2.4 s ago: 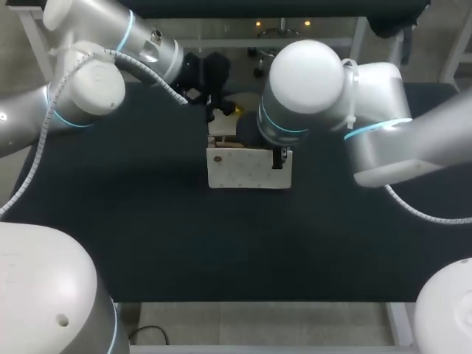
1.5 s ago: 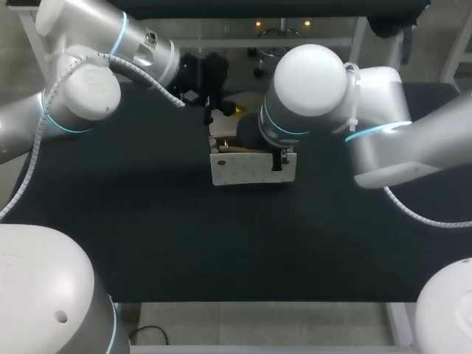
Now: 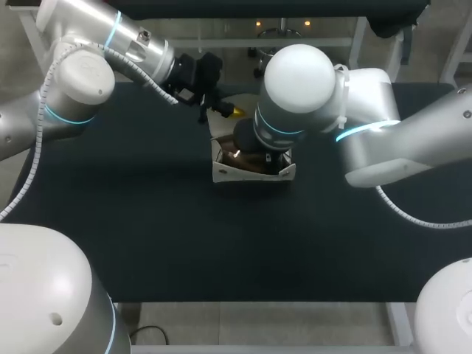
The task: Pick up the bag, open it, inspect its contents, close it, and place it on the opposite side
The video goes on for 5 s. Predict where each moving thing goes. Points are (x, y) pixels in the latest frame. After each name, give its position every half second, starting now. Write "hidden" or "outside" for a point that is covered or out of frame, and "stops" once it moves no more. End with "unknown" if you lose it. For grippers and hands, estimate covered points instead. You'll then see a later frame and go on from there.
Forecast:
white handbag: (251, 143) (251, 143) (251, 143) (251, 145) (249, 148) (243, 152) (238, 155) (234, 158) (232, 159) (230, 160) (229, 165)
robot's left gripper: (239, 110) (239, 110) (239, 109) (239, 109) (240, 107) (235, 115) (230, 120) (231, 126) (229, 126) (223, 129) (225, 136)
robot's right gripper: (268, 149) (268, 149) (269, 148) (268, 146) (269, 130) (274, 133) (274, 147) (268, 156) (271, 157) (253, 191) (252, 194)

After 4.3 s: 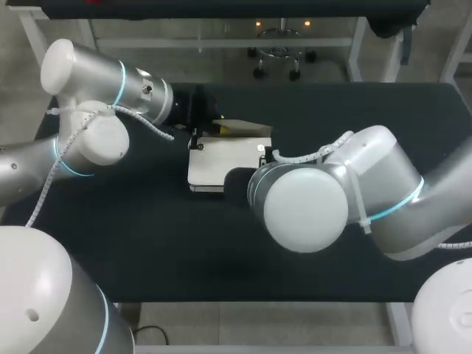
white handbag: (230, 159) (229, 163) (228, 167) (226, 169) (225, 170) (226, 170) (226, 173) stops
robot's left gripper: (224, 126) (224, 136) (225, 138) (222, 140) (223, 141) (225, 141) (225, 147) (224, 152) (217, 144) (215, 151) (214, 163)
robot's right gripper: (262, 180) (251, 196) (252, 191) (252, 187) stops

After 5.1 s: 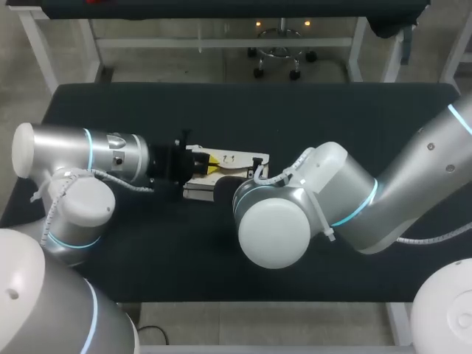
robot's left gripper: (214, 164) (216, 166) (213, 161) (212, 167) (216, 165) (213, 166) (216, 162) (211, 163) (214, 162) (217, 159) (214, 154)

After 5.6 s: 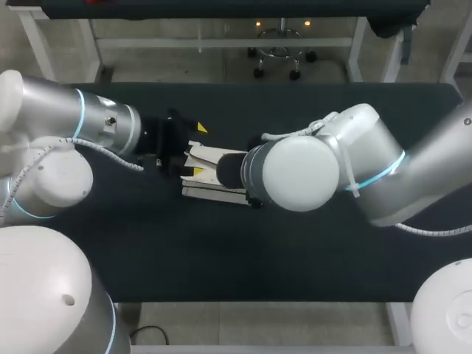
robot's left gripper: (200, 149) (186, 149) (186, 148) (184, 137) (182, 136) (180, 138) (177, 146) (178, 149) (184, 154) (188, 158) (189, 158)
robot's right gripper: (250, 169) (264, 159) (267, 153) (280, 139) (289, 138) (296, 142) (291, 140) (290, 153) (281, 160) (274, 163) (267, 168)

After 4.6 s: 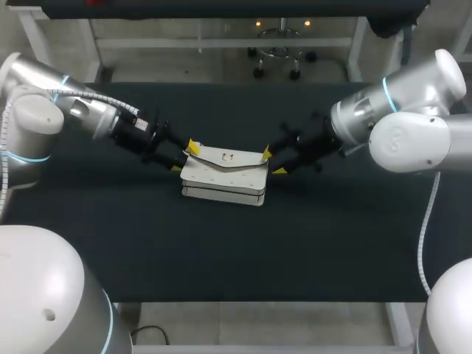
robot's left gripper: (188, 159) (190, 158) (191, 161) (192, 161) (191, 162) (191, 163) (186, 158) (173, 157) (155, 157) (142, 159) (136, 158)
robot's right gripper: (273, 164) (266, 167) (264, 170) (265, 169) (268, 170) (268, 169) (272, 167) (274, 169) (267, 175) (263, 177) (271, 172)

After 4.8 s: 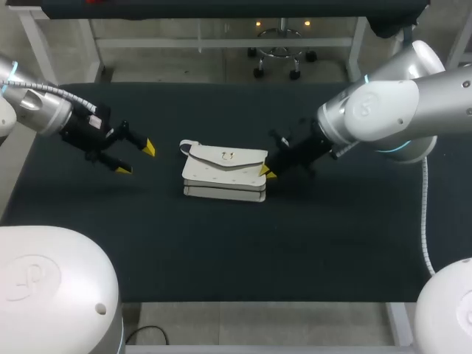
white handbag: (225, 173) (243, 170) (243, 170) (277, 154) (309, 141) (335, 135) (344, 134) (363, 127) (386, 118) (403, 115) (412, 113)
robot's left gripper: (138, 159) (132, 154) (132, 152) (111, 143) (92, 132) (87, 124) (87, 124) (75, 114) (67, 105) stops
robot's right gripper: (266, 174) (284, 168) (285, 166) (317, 147) (348, 133) (378, 130) (380, 128) (401, 121) (429, 111) (444, 110) (456, 106)

